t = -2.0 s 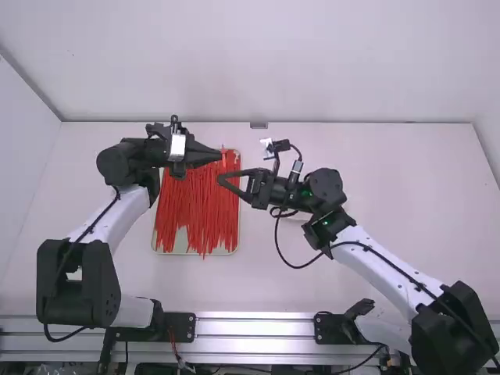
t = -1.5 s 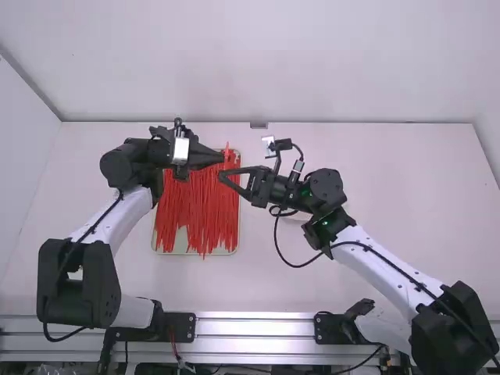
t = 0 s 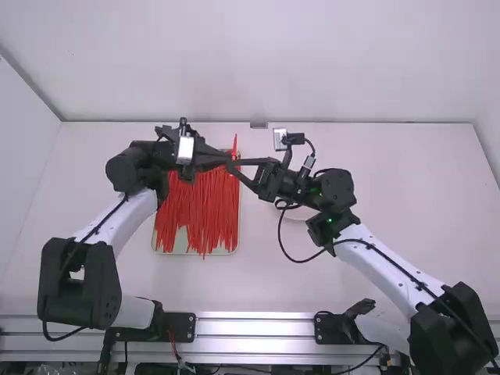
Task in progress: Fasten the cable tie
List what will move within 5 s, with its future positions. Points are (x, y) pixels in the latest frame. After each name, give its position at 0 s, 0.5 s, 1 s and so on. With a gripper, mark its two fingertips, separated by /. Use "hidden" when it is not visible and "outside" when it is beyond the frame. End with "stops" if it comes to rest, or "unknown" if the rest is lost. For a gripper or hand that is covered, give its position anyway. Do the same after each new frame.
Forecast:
red cable tie: (232, 162) (230, 163) (226, 165) (227, 167) (234, 172) (236, 174) (242, 175) (248, 176) stops
robot's left gripper: (236, 159)/(236, 159) (236, 157)/(236, 157) (229, 160)/(229, 160) (230, 162)/(230, 162) (239, 169)/(239, 169) (240, 172)/(240, 172) (242, 173)/(242, 173) (242, 188)/(242, 188) (242, 195)/(242, 195) (242, 196)/(242, 196) (241, 203)/(241, 203)
robot's right gripper: (229, 162)/(229, 162) (231, 158)/(231, 158) (240, 154)/(241, 152) (236, 155)/(239, 152) (236, 153)/(238, 150) (236, 153)/(236, 153) (242, 154)/(242, 154) (257, 146)/(257, 146) (268, 141)/(268, 141) (266, 140)/(266, 140) (279, 132)/(278, 124)

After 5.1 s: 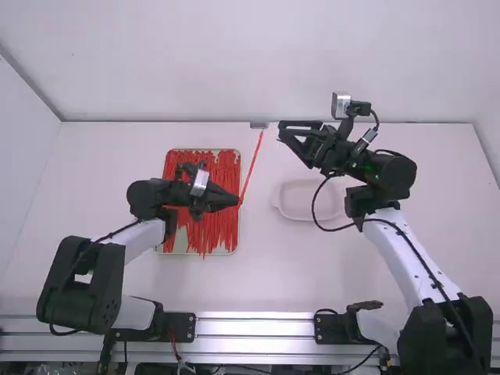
red cable tie: (248, 175) (250, 158) (250, 141) (250, 130) (250, 129) (250, 128) (250, 128) (252, 123) (256, 123) (264, 122) (276, 121)
robot's left gripper: (241, 201)/(241, 201) (242, 188)/(242, 188) (242, 171)/(242, 171) (243, 164)/(243, 164) (242, 164)/(242, 164) (243, 163)/(243, 163) (244, 163)/(244, 163) (245, 164)/(245, 164) (246, 162)/(246, 167) (243, 140)/(239, 170) (227, 132)/(227, 149)
robot's right gripper: (281, 132)/(280, 125) (282, 141)/(281, 131) (280, 148)/(279, 139) (264, 156)/(263, 147) (248, 156)/(248, 148) (244, 152)/(244, 147) (244, 151)/(244, 147) (244, 149)/(244, 149) (244, 150)/(244, 150) (257, 147)/(257, 147) (270, 143)/(270, 143)

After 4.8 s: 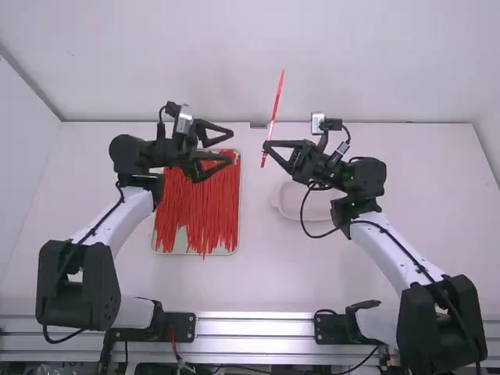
red cable tie: (273, 120) (282, 124) (293, 139) (306, 153) (314, 169) (315, 177) (314, 180) (309, 186) (303, 196) stops
robot's left gripper: (232, 133)/(231, 159) (224, 137)/(225, 147) (216, 156)/(226, 155) (210, 167)/(225, 166) (206, 176)/(224, 175) (206, 182)/(224, 181) (206, 182)/(224, 182) (206, 182)/(224, 182) (206, 182)/(224, 183) (198, 182)/(219, 184) (185, 180)/(210, 182)
robot's right gripper: (266, 144)/(266, 144) (275, 145)/(275, 145) (291, 150)/(291, 150) (299, 165)/(299, 165) (308, 181)/(308, 181) (315, 189)/(315, 189) (312, 188)/(312, 188) (308, 189)/(311, 190) (296, 186)/(322, 192) (307, 178)/(335, 184) (315, 178)/(345, 182)

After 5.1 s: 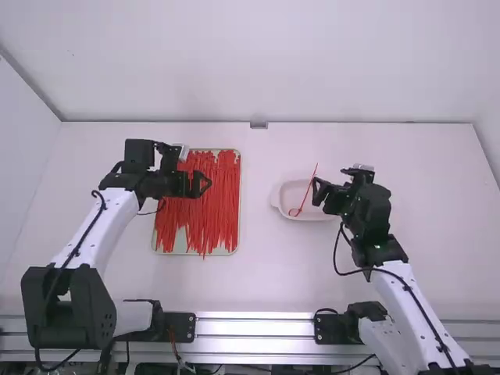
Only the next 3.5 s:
robot's left gripper: (185, 181)/(210, 183) (185, 184)/(210, 185) (187, 181)/(211, 183) (175, 181)/(196, 184) (162, 197)/(172, 198) (168, 222)/(168, 222) (166, 221)/(166, 221) (162, 215)/(162, 215)
robot's right gripper: (314, 179)/(344, 184) (310, 182)/(340, 186) (320, 191)/(348, 197) (339, 220)/(360, 222) (346, 225)/(356, 225) (356, 216)/(357, 216) stops

